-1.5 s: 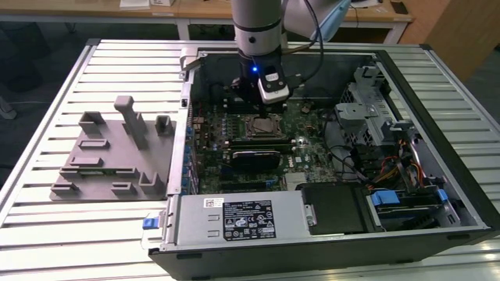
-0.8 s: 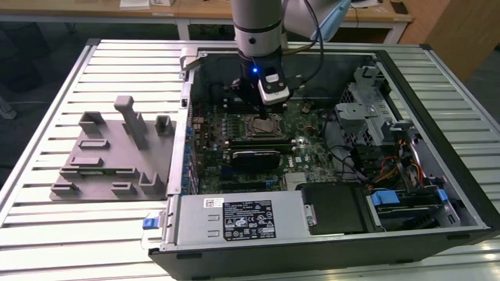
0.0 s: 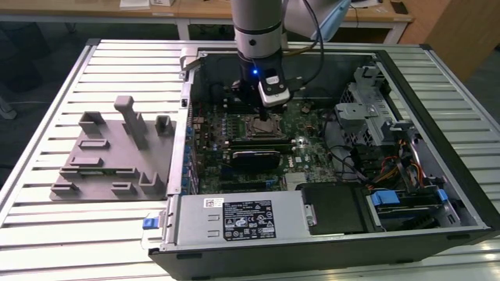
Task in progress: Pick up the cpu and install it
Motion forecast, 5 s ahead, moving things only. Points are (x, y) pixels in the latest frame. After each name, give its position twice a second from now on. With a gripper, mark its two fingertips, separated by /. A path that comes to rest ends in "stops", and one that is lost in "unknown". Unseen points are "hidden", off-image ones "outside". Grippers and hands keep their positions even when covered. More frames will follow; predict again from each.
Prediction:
gripper: (263, 122)/(263, 122) (264, 124)/(263, 124) (264, 127)/(264, 127) (264, 130)/(264, 130) (265, 133)/(265, 133) (265, 134)/(264, 134) (263, 135)/(263, 135) (261, 135)/(261, 135) stops

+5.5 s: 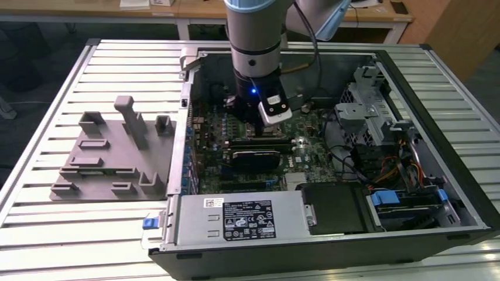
gripper: (258, 136)/(258, 136) (255, 137)/(255, 137) (254, 138)/(254, 138) (253, 138)/(253, 138) (252, 140)/(252, 140) (251, 141)/(251, 141) (249, 140)/(249, 140) stops

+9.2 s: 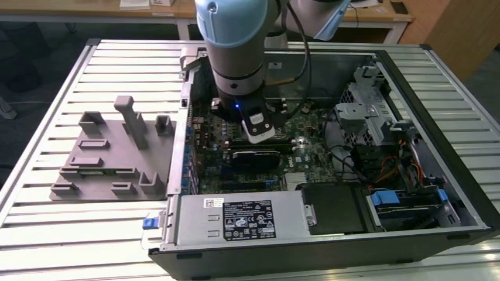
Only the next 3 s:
gripper: (245, 132)/(245, 131) (249, 132)/(249, 132) (252, 131)/(252, 131) (254, 129)/(254, 129) (258, 128)/(258, 128) (262, 127)/(262, 127) (263, 127)/(262, 127)

